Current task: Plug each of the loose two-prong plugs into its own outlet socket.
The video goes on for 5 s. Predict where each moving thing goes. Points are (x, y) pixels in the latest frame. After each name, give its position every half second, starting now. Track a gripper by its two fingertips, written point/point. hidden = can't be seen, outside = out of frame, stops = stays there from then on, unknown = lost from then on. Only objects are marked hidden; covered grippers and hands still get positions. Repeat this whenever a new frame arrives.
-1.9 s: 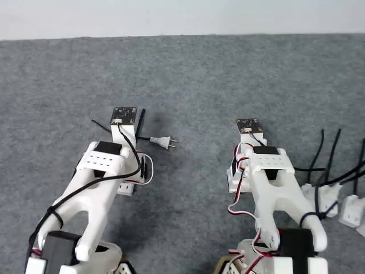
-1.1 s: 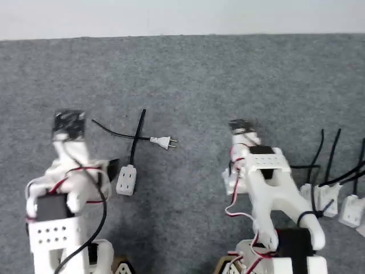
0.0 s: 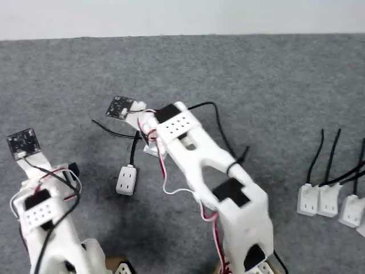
white two-prong plug with black cord: (145, 138) (145, 138) (181, 129) (217, 121) (232, 123) (186, 146) (144, 163) (146, 168) (163, 161) (182, 151) (186, 148)
left gripper: (59, 176)/(76, 165) (59, 177)/(76, 166) (59, 177)/(76, 166) (59, 177)/(76, 166) (64, 175)/(82, 168) (78, 176)/(94, 179) (92, 183)/(103, 193) (95, 184)/(105, 194) (103, 183)/(120, 192) (112, 181)/(138, 190) (119, 177)/(136, 183)
right gripper: (156, 150)/(165, 136) (156, 147)/(161, 136) (190, 140)/(197, 131) (224, 133)/(233, 126) (239, 139)/(249, 133) (198, 165)/(207, 157) (157, 184)/(166, 175) (149, 187)/(160, 180) (162, 179)/(173, 174) (180, 170)/(191, 166) (183, 168)/(195, 164)

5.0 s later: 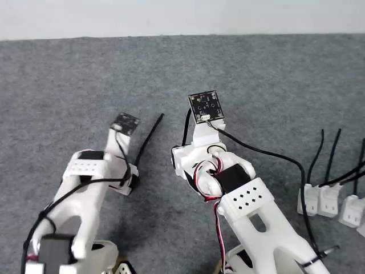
white two-prong plug with black cord: (186, 148) (193, 146) (193, 145) (187, 148) (171, 153) (158, 154) (155, 151) (152, 147) (155, 147) (156, 147) (150, 150)
white outlet socket with black cord: (135, 166) (144, 155) (149, 153) (152, 151) (152, 151) (152, 151) (152, 151) (152, 151) (152, 152) (152, 153) (151, 157)
left gripper: (119, 177)/(136, 183) (134, 168)/(152, 170) (140, 165)/(159, 166) (132, 162)/(154, 161) (99, 162)/(125, 159) (78, 164)/(103, 159) (78, 163)/(104, 158) stops
right gripper: (183, 168)/(195, 164) (188, 164)/(200, 161) (189, 164)/(201, 161) (183, 166)/(195, 162) (167, 171)/(179, 166) (155, 172)/(166, 165) (152, 168)/(163, 162) (149, 164)/(160, 159) (151, 164)/(162, 158) (152, 164)/(162, 159) (148, 168)/(159, 161)

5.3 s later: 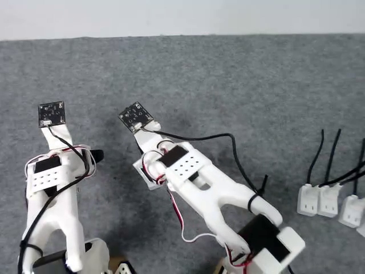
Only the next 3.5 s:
white two-prong plug with black cord: (147, 152) (145, 155) (153, 140) (241, 119) (305, 142) (305, 147) (304, 150) (304, 152)
white outlet socket with black cord: (149, 160) (145, 165) (150, 160) (226, 132) (287, 152) (288, 168) stops
left gripper: (78, 160)/(103, 154) (77, 159)/(102, 152) (77, 159)/(100, 152) (79, 159)/(90, 156) (78, 159)/(89, 156) (78, 163)/(86, 160) (83, 178)/(92, 175) (87, 193)/(97, 191)
right gripper: (146, 170)/(157, 163) (141, 174)/(151, 165) (148, 167)/(159, 161) (224, 147)/(237, 143) (283, 162)/(296, 163) (282, 172)/(297, 175) (271, 185)/(282, 186) (259, 199)/(267, 197)

